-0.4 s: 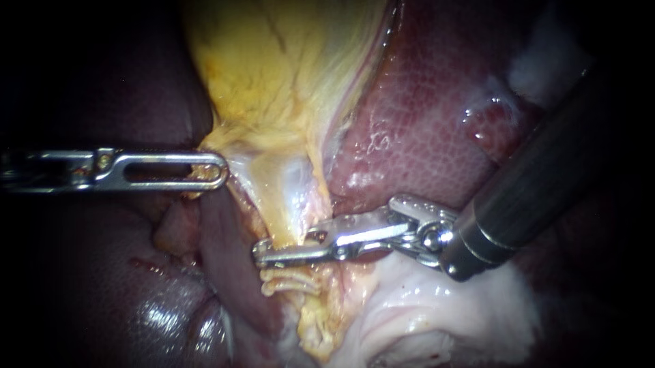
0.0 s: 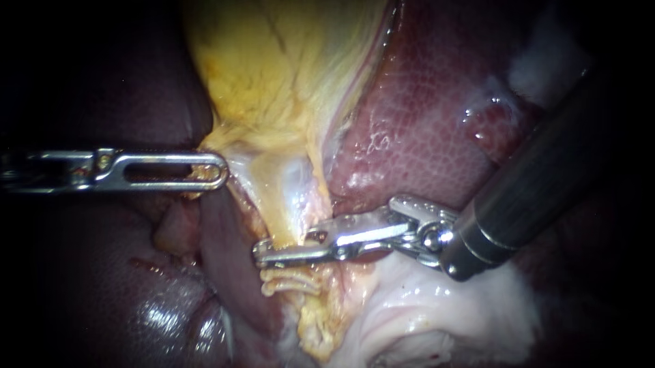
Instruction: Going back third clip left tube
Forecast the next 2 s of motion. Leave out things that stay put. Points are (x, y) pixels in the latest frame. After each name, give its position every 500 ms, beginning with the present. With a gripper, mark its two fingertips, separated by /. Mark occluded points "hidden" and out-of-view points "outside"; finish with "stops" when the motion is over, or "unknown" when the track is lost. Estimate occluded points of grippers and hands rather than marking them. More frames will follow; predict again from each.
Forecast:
yellow gallbladder with duct: (288, 107) (289, 106) (289, 107) (304, 111) (319, 114)
white surgical clip: (286, 250) (296, 235) (292, 236) (305, 243) (319, 249)
white surgical clip: (290, 276) (297, 268) (297, 269) (306, 274) (315, 279)
white surgical clip: (290, 286) (297, 280) (295, 282) (303, 287) (311, 292)
left gripper: (227, 170)/(224, 176) (226, 171)/(224, 177) (226, 171)/(224, 177) (265, 182)/(261, 188) (303, 193)/(298, 199)
right gripper: (256, 245)/(257, 262) (314, 213)/(297, 259) (343, 203)/(354, 252) (371, 190)/(384, 244) (400, 176)/(413, 235)

